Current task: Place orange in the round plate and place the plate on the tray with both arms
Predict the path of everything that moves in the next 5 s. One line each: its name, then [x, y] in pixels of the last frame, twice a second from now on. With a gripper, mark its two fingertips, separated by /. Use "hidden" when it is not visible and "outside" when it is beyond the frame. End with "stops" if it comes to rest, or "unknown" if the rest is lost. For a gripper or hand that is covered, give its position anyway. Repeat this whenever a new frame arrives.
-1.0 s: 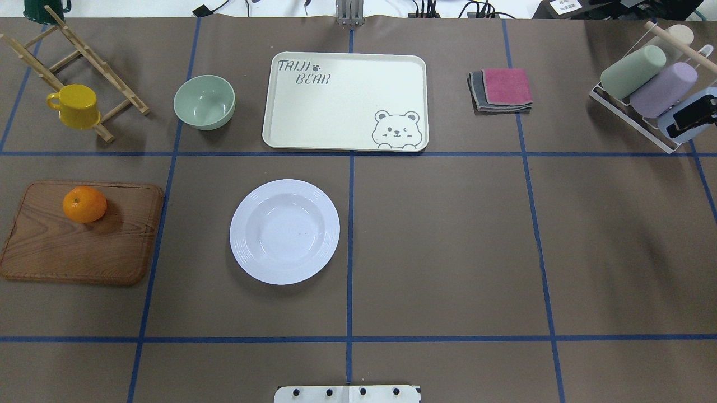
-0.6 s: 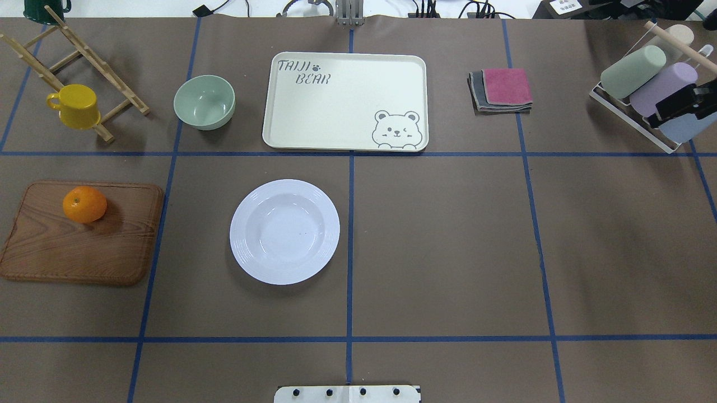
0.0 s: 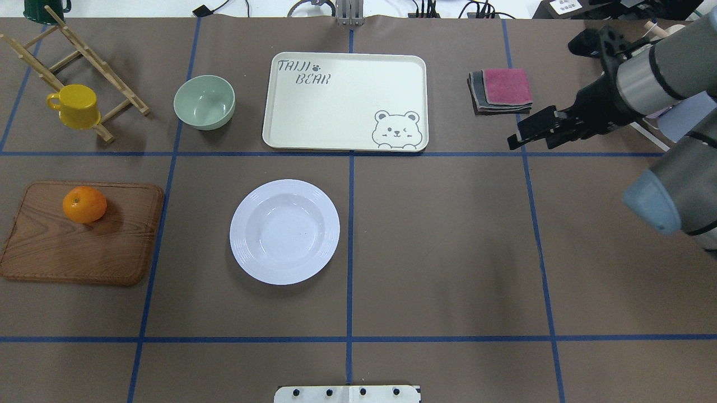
orange: [85, 205] [85, 205] [85, 205] [85, 205] [85, 205] [87, 205] [93, 204] [134, 193] [200, 196] [252, 213] [261, 219]
robot's left gripper: outside outside/[14, 167] [10, 185]/[54, 183] [41, 198]/[85, 196] [53, 196]/[96, 193] [66, 197]/[107, 194] [75, 199]/[110, 196] [101, 185]/[134, 181] [189, 191]/[222, 182] [238, 213]/[270, 203] [247, 218]/[279, 207]
robot's right gripper: [510, 144]/[546, 144] [419, 176]/[454, 187] [374, 205]/[411, 215] [367, 210]/[404, 221] [364, 213]/[400, 224] [363, 214]/[400, 224] [362, 216]/[399, 226] [348, 212]/[384, 221] [333, 199]/[364, 210] [320, 211]/[349, 220] [316, 224]/[345, 232]

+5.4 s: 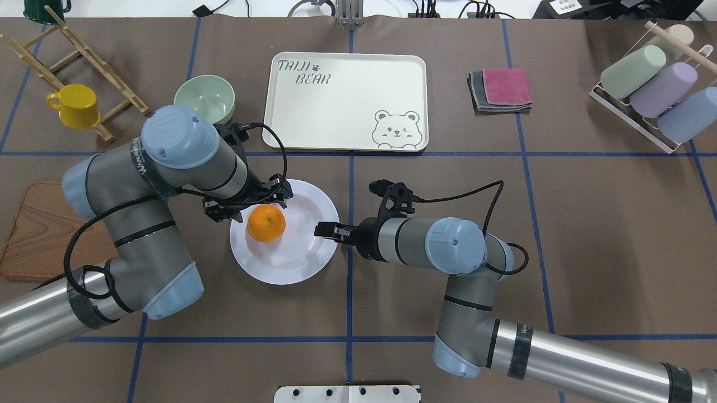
orange: [267, 223] [263, 226] [261, 227] [260, 192] [270, 122] [298, 88] [331, 81] [337, 83] [341, 86] stops
round white plate: [285, 232] [281, 231] [277, 229] [276, 194] [283, 130] [307, 97] [337, 88] [341, 92] [342, 97] stops
robot's left gripper: [243, 215]/[279, 204] [228, 206]/[270, 194] [198, 189]/[241, 178] [151, 168]/[195, 160] [81, 149]/[126, 151] [52, 142]/[97, 149] [47, 141]/[92, 149] [43, 140]/[88, 147] [38, 137]/[83, 144] outside/[12, 152] outside
robot's right gripper: [315, 231]/[342, 238] [313, 238]/[339, 244] [315, 237]/[320, 239] [310, 212]/[312, 213] [314, 137]/[315, 139] [343, 103]/[344, 105] [358, 100]/[359, 104] [359, 104]/[374, 125] [392, 116]/[431, 132] [539, 77]/[588, 74] [658, 96]/[712, 90]

